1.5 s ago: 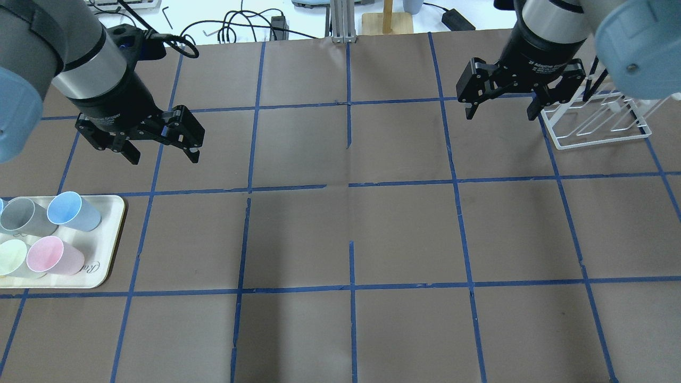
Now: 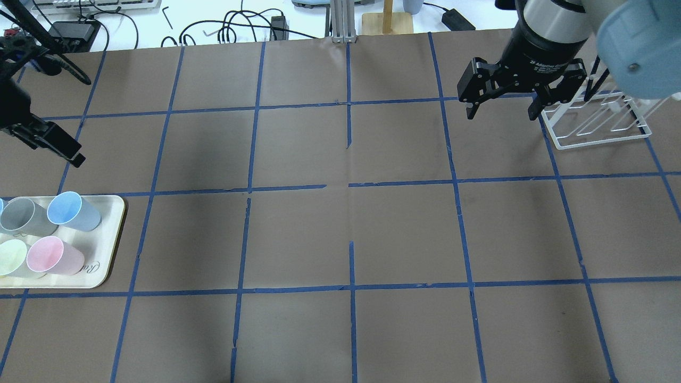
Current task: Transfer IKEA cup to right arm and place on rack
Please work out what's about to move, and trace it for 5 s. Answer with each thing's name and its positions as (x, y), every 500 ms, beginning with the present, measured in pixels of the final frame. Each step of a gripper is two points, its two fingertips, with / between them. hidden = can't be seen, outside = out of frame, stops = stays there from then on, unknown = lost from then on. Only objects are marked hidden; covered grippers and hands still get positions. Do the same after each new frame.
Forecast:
light blue plastic cup: (75, 212) (75, 212) (75, 212) (75, 212) (75, 212) (75, 212) (76, 208) (85, 183) (120, 153) (186, 136) (248, 122)
robot's left gripper: (39, 145)/(79, 162) (12, 161)/(43, 183) (24, 173)/(49, 196) (32, 182)/(56, 202) (41, 188)/(63, 207) (49, 193)/(66, 210) (61, 203)/(62, 204) (72, 175)/(73, 176) (102, 150)/(103, 151) (171, 137)/(172, 137) (236, 131)/(237, 130)

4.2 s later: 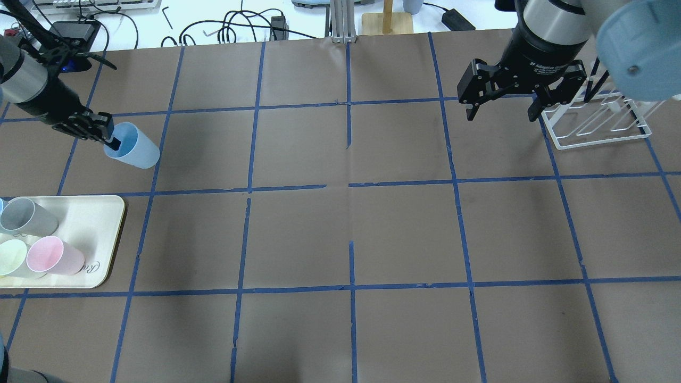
light blue plastic cup: (132, 146) (211, 131) (265, 118) (315, 105) (340, 89) (354, 88) (361, 88) (364, 88) stops
robot's left gripper: (119, 145)/(120, 145) (196, 135)/(197, 135) (252, 128)/(253, 127) (304, 125)/(305, 124) (331, 112)/(331, 110) (348, 113)/(348, 111) (352, 114)/(352, 112) (356, 115)/(356, 113) stops
robot's right gripper: (472, 115)/(528, 117) (472, 115)/(528, 115) (473, 112)/(529, 112) (471, 104)/(523, 95) (449, 96)/(491, 76) (433, 89)/(462, 52) (427, 69)/(443, 20) (415, 70)/(422, 15) (408, 88)/(414, 36) (402, 101)/(407, 51) (394, 106)/(398, 57)

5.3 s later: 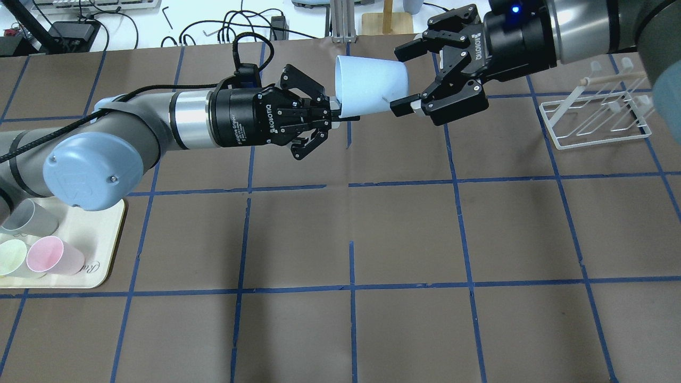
light blue plastic cup: (370, 85) (371, 85) (373, 85) (374, 88) (373, 88) (372, 87) (374, 87) (398, 86) (473, 93) (561, 101) (631, 108)
robot's left gripper: (362, 112)/(362, 111) (363, 112)/(363, 111) (364, 112)/(364, 110) (364, 112)/(364, 110) (364, 112)/(364, 109) (361, 128)/(360, 91) (344, 137)/(342, 77) (296, 145)/(306, 89) (215, 158)/(251, 119) (128, 157)/(182, 142) (122, 156)/(178, 150)
robot's right gripper: (392, 107)/(396, 58) (390, 108)/(394, 59) (384, 114)/(388, 64) (379, 120)/(381, 73) (375, 117)/(378, 78) (374, 115)/(377, 80) (376, 115)/(379, 80) (391, 113)/(395, 79) (469, 102)/(476, 73) (562, 117)/(572, 89) (641, 122)/(652, 95)

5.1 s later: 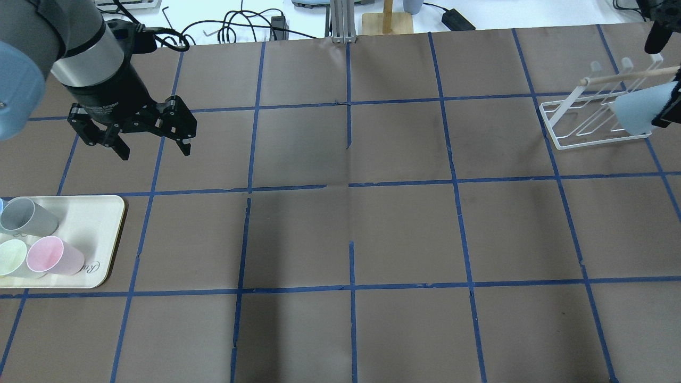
light blue plastic cup: (646, 110) (639, 105) (628, 100) (628, 100) (622, 104) (601, 116) (602, 119) (602, 119) (602, 119) hidden (602, 119)
robot's left gripper: (130, 156)/(186, 151) (150, 154)/(203, 149) stops
robot's right gripper: (657, 122)/(667, 95) (650, 115)/(661, 89) (636, 113)/(645, 86) (641, 109)/(650, 81) (635, 112)/(644, 85) (621, 115)/(630, 88) (621, 113)/(633, 77) (603, 104)/(629, 67) (503, 141)/(546, 113) (461, 144)/(511, 129) (473, 106)/(527, 101)

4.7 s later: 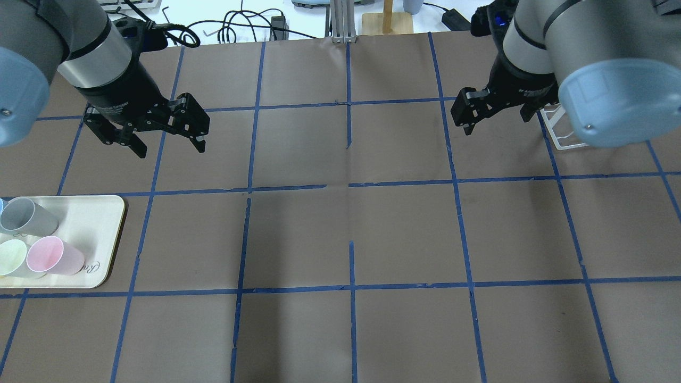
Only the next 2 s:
robot's right gripper: (468, 129)/(521, 118) (474, 97)/(528, 97) (478, 93)/(533, 94) (482, 92)/(539, 93) (481, 88)/(539, 88)

